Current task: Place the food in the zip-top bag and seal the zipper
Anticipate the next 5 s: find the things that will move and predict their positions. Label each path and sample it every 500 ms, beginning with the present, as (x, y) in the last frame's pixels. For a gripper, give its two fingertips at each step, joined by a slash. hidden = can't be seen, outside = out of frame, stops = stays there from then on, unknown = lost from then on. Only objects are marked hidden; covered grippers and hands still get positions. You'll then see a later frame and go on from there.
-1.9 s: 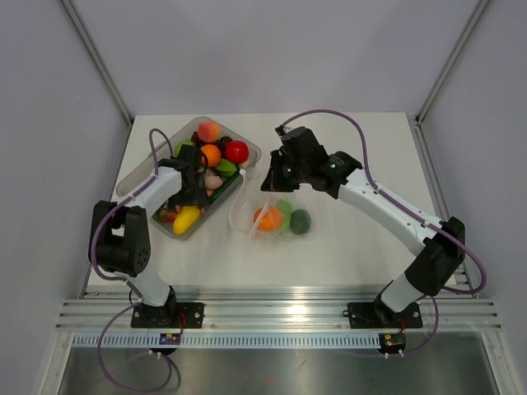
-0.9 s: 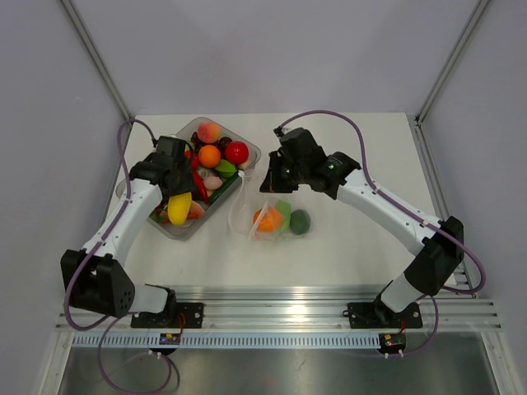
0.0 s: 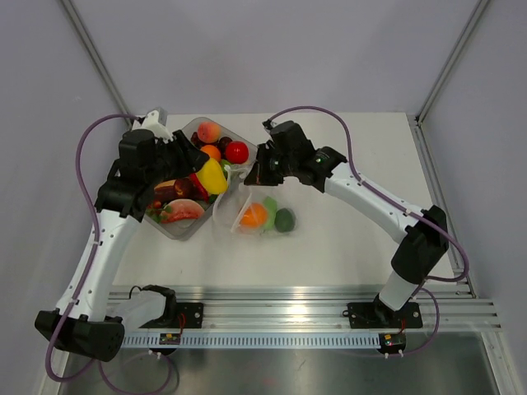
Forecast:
clear zip-top bag: (251, 203) (235, 198) (231, 198) (236, 198) (238, 192) (256, 179) (266, 196) stops
yellow mango: (211, 175) (220, 200) (216, 198) (219, 197) (233, 194) (270, 181) (285, 202) (287, 206) stops
orange: (253, 216) (240, 213) (234, 213) (238, 212) (243, 216) (262, 202) (265, 214) stops
dark green avocado: (285, 220) (264, 216) (256, 220) (262, 216) (258, 221) (266, 215) (265, 233) stops
light green vegetable: (268, 213) (248, 206) (243, 204) (246, 202) (246, 205) (254, 199) (258, 218) stops
robot's left gripper: (196, 159)/(207, 155) (210, 167)/(210, 167) (192, 177)/(216, 170) (194, 205)/(210, 200) (209, 201)/(209, 201) (235, 176)/(235, 176) (242, 183)/(242, 183) (227, 188)/(245, 185) (185, 160)/(211, 154) (168, 188)/(194, 178) (171, 193)/(193, 185)
robot's right gripper: (246, 182)/(246, 182) (233, 175)/(233, 175) (231, 173)/(231, 173) (232, 173)/(232, 173) (236, 175)/(236, 175) (264, 166)/(264, 166) (276, 181)/(276, 181) (274, 181)/(274, 181) stops

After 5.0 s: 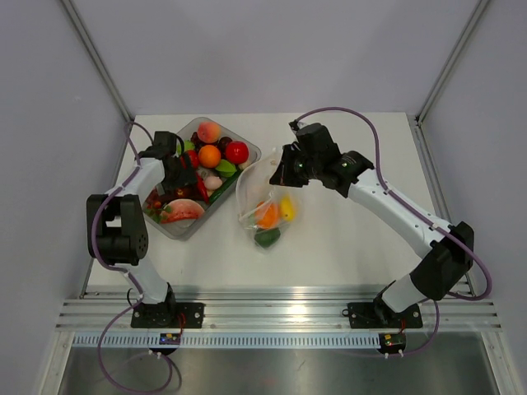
clear zip-top bag: (267, 198) (267, 198) (266, 199) (264, 200) (259, 202) stops
dark red apple: (183, 188) hidden hidden (242, 183) (242, 202) stops
watermelon slice: (182, 211) (182, 211) (182, 211) (182, 211) (182, 211) (182, 211) (182, 211) (182, 211) (184, 211) (177, 209) (172, 200)
robot's left gripper: (172, 193)/(193, 185) (173, 185)/(189, 179) (199, 176)/(217, 175) (236, 181)/(251, 183) (222, 170)/(247, 172) (175, 186)/(195, 178) (174, 210)/(194, 196) (178, 215)/(198, 200) (182, 218)/(198, 204) (183, 210)/(190, 203) (178, 197)/(185, 190)

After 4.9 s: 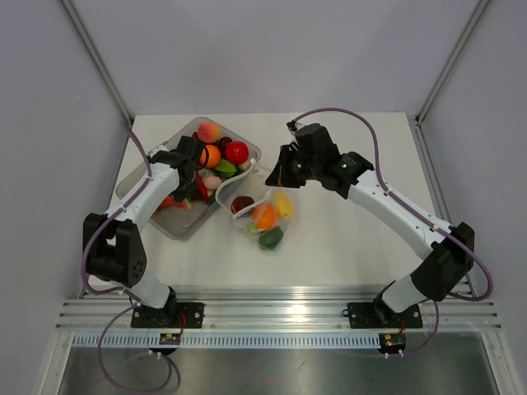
orange: (264, 216) (264, 216) (264, 216) (266, 216) (267, 216) (271, 214) (271, 215) (275, 221) (278, 224) stops
light green vegetable: (257, 226) (257, 226) (257, 226) (259, 226) (260, 226) (264, 224) (265, 224) (267, 228) (268, 232) stops
dark red apple: (243, 206) (243, 206) (243, 206) (244, 206) (245, 206) (248, 205) (247, 206) (250, 212) (253, 217) stops
watermelon slice: (172, 200) hidden (198, 172) (217, 171) (236, 182) (249, 188) (256, 188) (260, 198) (263, 205) stops
robot's left gripper: (178, 199)/(186, 193) (180, 181)/(189, 176) (197, 178)/(206, 176) (210, 178)/(218, 180) (229, 194)/(234, 195) (240, 190)/(246, 189) (248, 187)/(253, 185) (242, 187)/(258, 182) (204, 168)/(228, 163) (185, 176)/(206, 168) (201, 182)/(217, 175)

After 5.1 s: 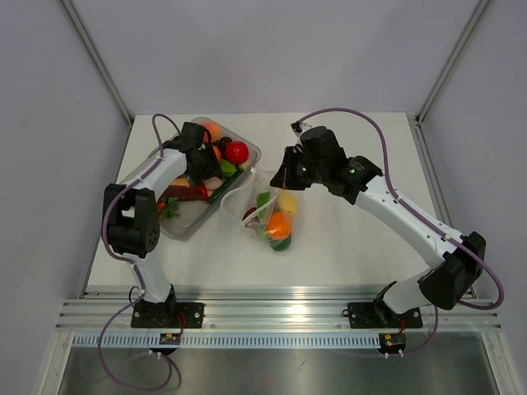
pale egg: (212, 182) (216, 181) (217, 179) (215, 174) (227, 181) (250, 208) (241, 217) stops
robot's left gripper: (204, 184)/(219, 178) (209, 187)/(227, 178) (211, 182)/(224, 176) (203, 165)/(217, 160) (224, 177)/(239, 175) (241, 191)/(268, 191) (221, 175)/(244, 174) (185, 167)/(210, 157) (174, 164)/(192, 145) (182, 171)/(194, 150) (186, 171)/(195, 155)

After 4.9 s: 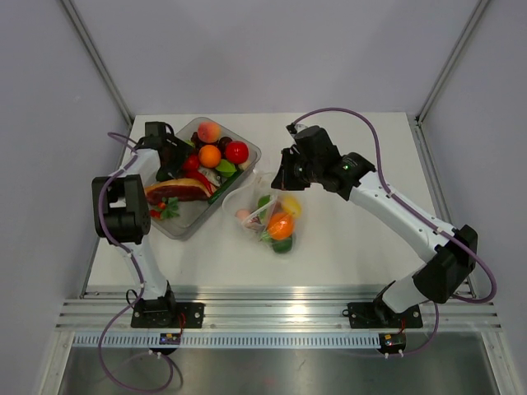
clear zip-top bag: (264, 210) (264, 210) (264, 210) (266, 210) (269, 212) (271, 213) (274, 212) (270, 208) (264, 203) (286, 219) (274, 202)
yellow mango: (290, 206) (290, 206) (290, 206) (290, 206) (292, 207) (292, 206) (294, 205) (285, 203) (274, 201) (306, 220) (291, 221)
orange: (281, 226) (281, 226) (280, 226) (280, 226) (282, 228) (283, 229) (288, 226) (278, 223) (265, 220) (295, 237) (261, 217)
dark green avocado: (282, 242) (282, 242) (282, 242) (282, 242) (283, 244) (285, 244) (291, 241) (278, 238) (260, 234) (286, 250) (249, 216)
light green vegetable: (270, 234) (270, 234) (270, 234) (270, 234) (271, 235) (272, 235) (278, 235) (268, 233) (254, 230) hidden hidden
dark red apple: (255, 221) (255, 221) (255, 221) (255, 221) hidden hidden hidden hidden (249, 211) (282, 216) (275, 194)
watermelon slice: (265, 209) (265, 209) (264, 209) (265, 209) (268, 209) (269, 209) (271, 208) (269, 205) (266, 200) (289, 222) (289, 209)
pale egg: (244, 216) (244, 216) (244, 216) (244, 216) (245, 216) (246, 217) (249, 220) (252, 215) (255, 209) (273, 216) (274, 196)
red bell pepper: (189, 163) (184, 167) (200, 174) (245, 201) (258, 220) (257, 221) (263, 223) (264, 223) (266, 223) (273, 230) (256, 196)
robot's left gripper: (186, 171)/(195, 155) (181, 173)/(191, 158) (200, 177)/(216, 170) (237, 200)/(253, 200) (243, 201)/(268, 204) (223, 192)/(251, 196) (228, 204)/(245, 206) (242, 211)/(242, 211) (260, 196)/(260, 196) (271, 199)/(271, 199) (280, 173)/(295, 178)
robot's right gripper: (274, 185)/(274, 185) (273, 185)/(273, 185) (272, 185)/(272, 185) (272, 186)/(272, 186) (275, 187)/(275, 187) (278, 187)/(278, 187) (280, 187)/(280, 187) (281, 187)/(281, 187) (283, 191)/(283, 191) (287, 206)/(287, 206) (274, 196)/(274, 196)

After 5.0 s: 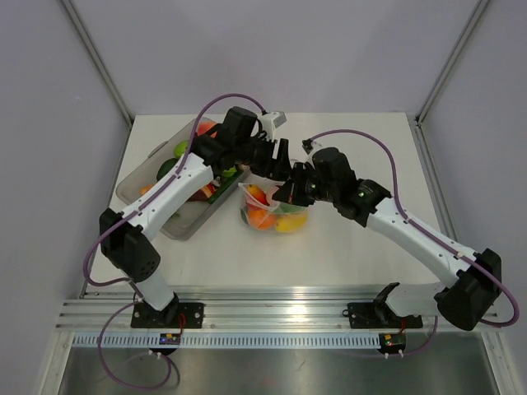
clear zip-top bag: (274, 202) (271, 201) (270, 200) (270, 201) (267, 209) (267, 210) (267, 211) stops
orange: (261, 216) (260, 220) (260, 221) (260, 222) (260, 228) (260, 230) (259, 231) stops
dark green avocado: (249, 216) (247, 221) (246, 223) (246, 225) (246, 233) (245, 235) stops
dark red apple: (275, 194) (273, 195) hidden hidden (273, 203) stops
watermelon slice: (289, 209) (287, 210) (285, 210) (285, 210) (283, 212) (282, 213) (282, 215) stops
pale egg: (274, 196) hidden hidden hidden (270, 206) (268, 207) (268, 208) (268, 208) (268, 208) (268, 209) (265, 212)
red bell pepper: (256, 196) (255, 196) (257, 194) (260, 193) hidden hidden hidden hidden hidden (254, 202) (249, 206)
robot's left gripper: (279, 173)/(295, 178) (240, 163)/(259, 178) (258, 184)/(273, 207) (268, 194)/(277, 210) (268, 212)/(268, 212) (267, 214)/(267, 214) (266, 217)/(266, 217) (266, 217)/(266, 217) (266, 217)/(266, 217) (266, 217)/(266, 217) (245, 182)/(263, 206)
robot's right gripper: (274, 196)/(274, 196) (274, 197)/(274, 197) (271, 196)/(271, 196) (271, 196)/(271, 196) (271, 190)/(280, 193) (306, 177)/(320, 175) (300, 191)/(311, 182) (287, 186)/(293, 176) (281, 187)/(284, 181) (280, 182)/(280, 182) (281, 183)/(281, 183)

